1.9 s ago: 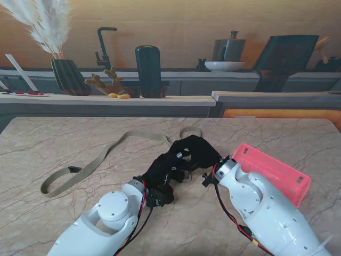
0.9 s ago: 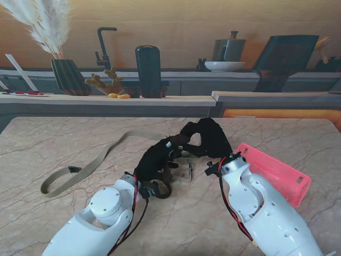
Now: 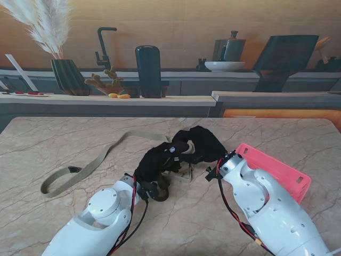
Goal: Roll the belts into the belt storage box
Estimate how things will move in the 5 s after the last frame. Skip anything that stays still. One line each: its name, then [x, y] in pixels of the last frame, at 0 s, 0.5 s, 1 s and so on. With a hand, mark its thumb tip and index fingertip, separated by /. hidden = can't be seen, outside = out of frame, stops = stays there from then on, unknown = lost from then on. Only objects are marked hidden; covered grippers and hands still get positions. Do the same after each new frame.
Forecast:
dark brown belt: [171, 165] [172, 168] [172, 167] [176, 149] [186, 135] [182, 138] [176, 142] [170, 147] [167, 151] [164, 154] [164, 156]
left hand: [174, 149]/[177, 144] [177, 153]/[178, 147] [176, 153]/[179, 147] [169, 146]/[172, 137] [175, 145]/[179, 132] [175, 145]/[176, 134] [174, 145]/[173, 136] [172, 143]/[170, 136] [171, 142]/[169, 134] [173, 142]/[169, 134] [173, 145]/[170, 137]
right hand: [176, 158]/[173, 143] [177, 161]/[171, 145] [177, 162]/[173, 147] [185, 142]/[184, 129] [198, 128]/[198, 114] [191, 132]/[191, 118] [182, 136]/[182, 123] [174, 143]/[174, 129] [172, 152]/[170, 136] [170, 158]/[167, 140] [169, 165]/[168, 143]

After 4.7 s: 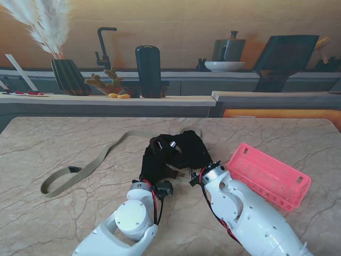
dark brown belt: [165, 154] [163, 158] [168, 164] [169, 169] [170, 175] [170, 178] [171, 175] [173, 166] [176, 155] [181, 147] [184, 146]
left hand: [174, 143]/[170, 135] [173, 146]/[170, 138] [181, 150]/[181, 143] [180, 153]/[181, 147] [180, 156]/[180, 151] [180, 157]/[180, 152] [178, 155]/[179, 150] [174, 148]/[176, 142] [170, 144]/[175, 137] [174, 147]/[179, 140] [178, 143]/[182, 137]
right hand: [170, 158]/[166, 140] [169, 170]/[169, 145] [192, 163]/[189, 140] [186, 165]/[180, 146] [179, 167]/[170, 152] [176, 168]/[165, 155] [175, 167]/[165, 154] [178, 160]/[170, 148] [185, 150]/[182, 138] [191, 138]/[191, 126] [194, 132]/[195, 119]

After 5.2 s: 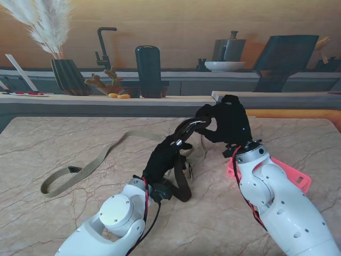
dark brown belt: [186, 146] [179, 149] [171, 153] [169, 154] [170, 153] [170, 155] [170, 156] [174, 155] [173, 153] [171, 153] [169, 154]
left hand: [180, 142]/[183, 137] [176, 141]/[174, 134] [174, 139]/[166, 126] [176, 138]/[165, 121] [179, 144]/[171, 124] [178, 147]/[172, 127] [178, 147]/[172, 130] [181, 150]/[176, 133] [179, 148]/[174, 133] [177, 146]/[172, 132] [176, 145]/[172, 131]
right hand: [196, 130]/[196, 116] [184, 135]/[184, 122] [172, 149]/[174, 133] [168, 156]/[171, 138] [170, 156]/[171, 136] [171, 156]/[170, 136] [172, 156]/[171, 137] [180, 152]/[181, 136] [179, 150]/[180, 135] [174, 151]/[175, 135] [170, 156]/[169, 138]

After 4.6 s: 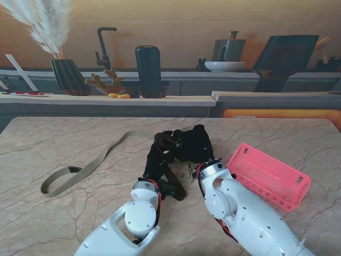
dark brown belt: [169, 153] [168, 155] [172, 157] [173, 167] [172, 177] [174, 179] [173, 178] [174, 163] [181, 146] [183, 138] [176, 139]
left hand: [177, 146]/[172, 132] [176, 145]/[172, 131] [183, 148]/[181, 137] [184, 159]/[188, 154] [185, 168]/[192, 161] [187, 170]/[194, 163] [185, 168]/[191, 162] [175, 151]/[182, 144] [174, 148]/[179, 143] [178, 149]/[179, 145] [182, 147]/[182, 143]
right hand: [172, 152]/[173, 136] [169, 157]/[168, 138] [182, 167]/[180, 144] [199, 163]/[187, 146] [192, 169]/[175, 148] [188, 171]/[169, 154] [183, 169]/[166, 156] [183, 156]/[175, 142] [191, 141]/[187, 126] [192, 134]/[190, 118] [182, 136]/[181, 121]

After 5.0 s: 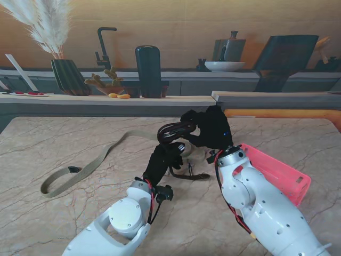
dark brown belt: [176, 139] [165, 144] [161, 148] [161, 148] [166, 150] [177, 162] [177, 170] [177, 170] [179, 152] [180, 142] [175, 143]
left hand: [182, 147]/[182, 143] [176, 144]/[171, 133] [173, 144]/[169, 133] [173, 144]/[169, 134] [176, 147]/[176, 138] [185, 156]/[192, 154] [186, 161]/[194, 159] [185, 163]/[192, 158] [174, 148]/[177, 141] [174, 145]/[174, 137] [177, 147]/[173, 138]
right hand: [182, 136]/[181, 121] [174, 151]/[171, 133] [168, 161]/[167, 141] [179, 167]/[180, 147] [195, 167]/[194, 147] [195, 161]/[182, 140] [187, 165]/[168, 149] [182, 166]/[165, 155] [185, 150]/[179, 137] [185, 141]/[185, 128] [180, 144]/[179, 130]

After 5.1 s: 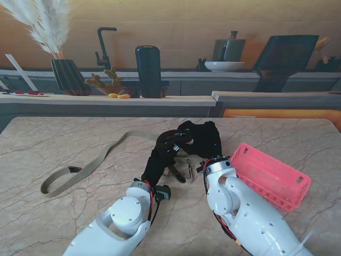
dark brown belt: [174, 143] [168, 146] [172, 143] [175, 140] [167, 142] [163, 146] [162, 148] [165, 153] [173, 164] [177, 173] [178, 174]
left hand: [177, 148]/[173, 138] [172, 143]/[163, 132] [174, 143]/[168, 133] [174, 142]/[169, 134] [173, 140]/[165, 129] [171, 140]/[164, 130] [170, 141]/[166, 133] [173, 145]/[172, 138] [184, 156]/[186, 150] [189, 167]/[193, 157] [190, 169]/[193, 159]
right hand: [179, 145]/[178, 130] [174, 152]/[173, 137] [179, 149]/[180, 133] [181, 145]/[183, 131] [173, 151]/[175, 137] [166, 161]/[169, 142] [171, 164]/[173, 149] [184, 164]/[182, 153] [194, 167]/[184, 150] [193, 172]/[175, 151] [189, 173]/[169, 154]

